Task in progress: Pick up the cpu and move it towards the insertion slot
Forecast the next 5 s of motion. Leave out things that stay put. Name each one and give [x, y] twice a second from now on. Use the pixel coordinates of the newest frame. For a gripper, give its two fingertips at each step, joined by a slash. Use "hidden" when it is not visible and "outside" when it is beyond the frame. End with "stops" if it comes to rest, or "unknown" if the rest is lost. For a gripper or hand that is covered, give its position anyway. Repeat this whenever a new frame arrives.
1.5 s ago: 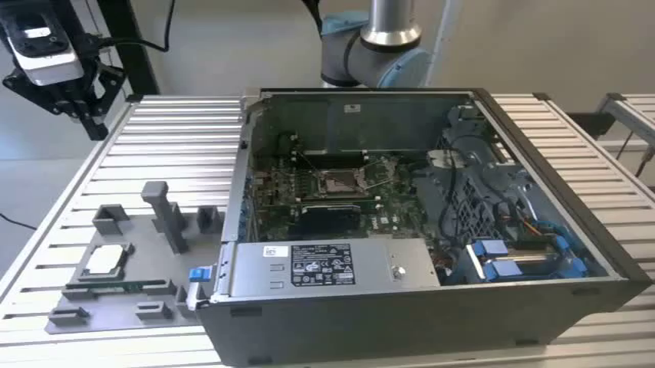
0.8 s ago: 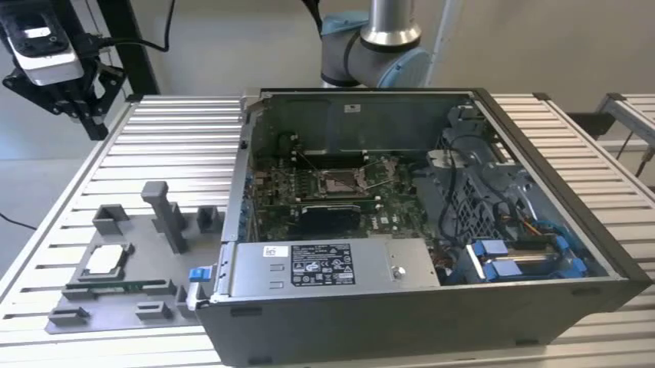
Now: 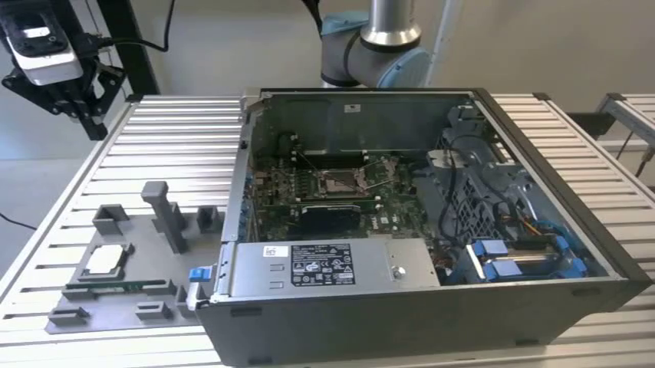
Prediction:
gripper: [96, 130]/[96, 130] [79, 132]/[79, 132] [67, 141]/[67, 141] [61, 154]/[61, 154] [63, 161]/[63, 161] [66, 162]/[66, 162] [66, 162]/[66, 162] [99, 155]/[21, 155] stops

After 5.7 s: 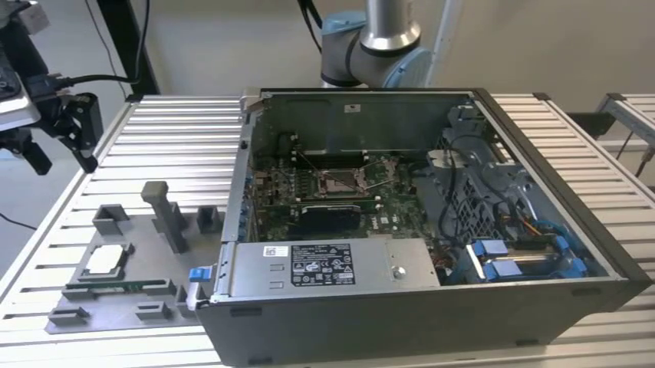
gripper: [101, 157]/[23, 158] [103, 163]/[26, 164] [104, 169]/[29, 169] [106, 174]/[32, 174] [108, 179]/[36, 179] [110, 183]/[39, 184] [113, 188]/[42, 189] [114, 193]/[45, 193] [114, 197]/[46, 198] [114, 204]/[46, 205] [114, 211]/[47, 212]

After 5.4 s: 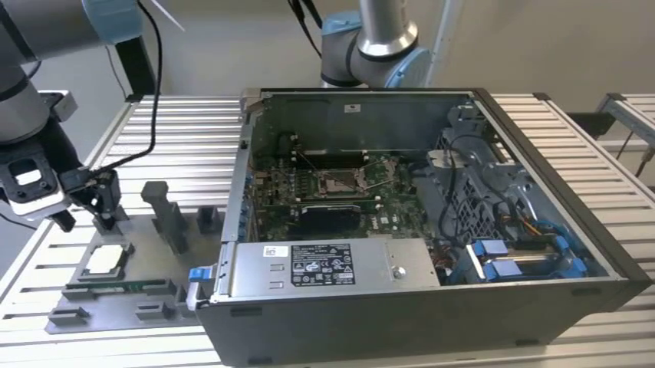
gripper: [114, 216]/[47, 218] [114, 223]/[48, 225] [115, 230]/[49, 232] [116, 236]/[50, 238] [118, 240]/[53, 241] [119, 242]/[55, 244] [120, 244]/[56, 246] [121, 246]/[58, 248] [122, 248]/[60, 250] stops

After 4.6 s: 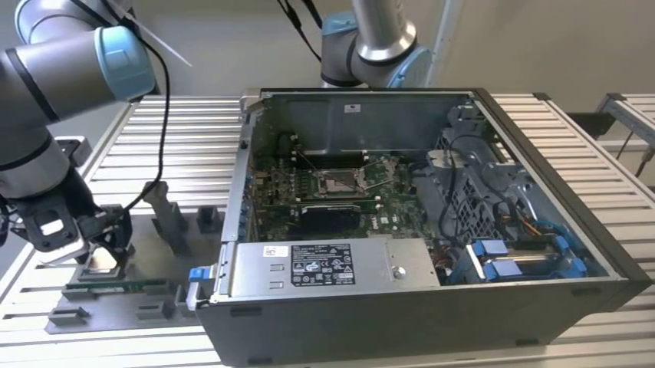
silver square CPU: [104, 259] [104, 259] [104, 259] [104, 259] [104, 259] [104, 259] [104, 259] [102, 256] [96, 248] [89, 240] [80, 231]
gripper: [123, 250]/[61, 252] [124, 251]/[62, 253] [124, 251]/[62, 253] [125, 252]/[63, 254] [125, 252]/[63, 254] [125, 252]/[63, 254] [98, 257]/[98, 257] [97, 256]/[97, 256] [91, 247]/[91, 247] [85, 238]/[85, 238] [78, 229]/[78, 229]

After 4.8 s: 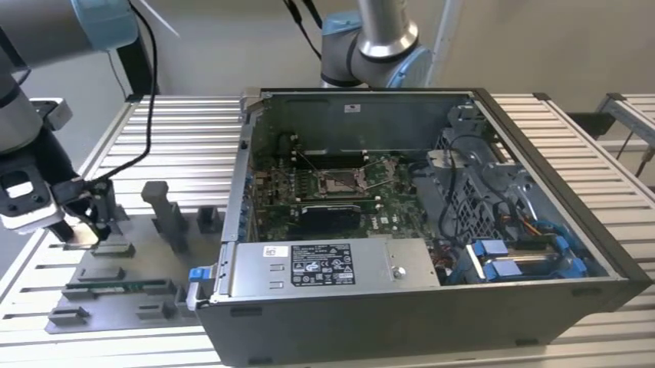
silver square CPU: [84, 235] [75, 225] [66, 214] [57, 203] [46, 191] [36, 180] [28, 169] [26, 167] [27, 166] [41, 165] [59, 164]
gripper: [81, 233]/[81, 233] [74, 223]/[74, 223] [67, 212]/[67, 212] [59, 201]/[59, 201] [51, 188]/[51, 188] [42, 175]/[42, 175] [35, 165]/[35, 165] [33, 162]/[33, 162] [34, 162]/[34, 162] [49, 162]/[49, 162] [66, 162]/[66, 162]

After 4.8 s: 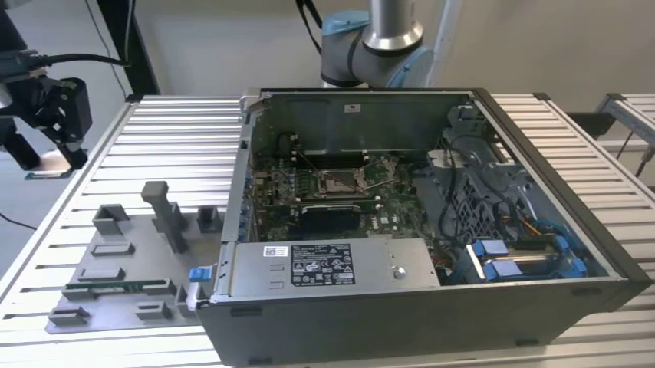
silver square CPU: [50, 165] [72, 163] [92, 162] [109, 162] [127, 161] [144, 160] [162, 159] [176, 159] [190, 159] [205, 158] [224, 158]
gripper: [59, 162]/[59, 162] [78, 162]/[78, 162] [103, 162]/[103, 162] [124, 162]/[124, 162] [140, 162]/[140, 162] [156, 162]/[156, 162] [171, 162]/[171, 162] [185, 162]/[185, 162] [199, 162]/[199, 162] [213, 162]/[213, 162] [228, 162]/[228, 162]

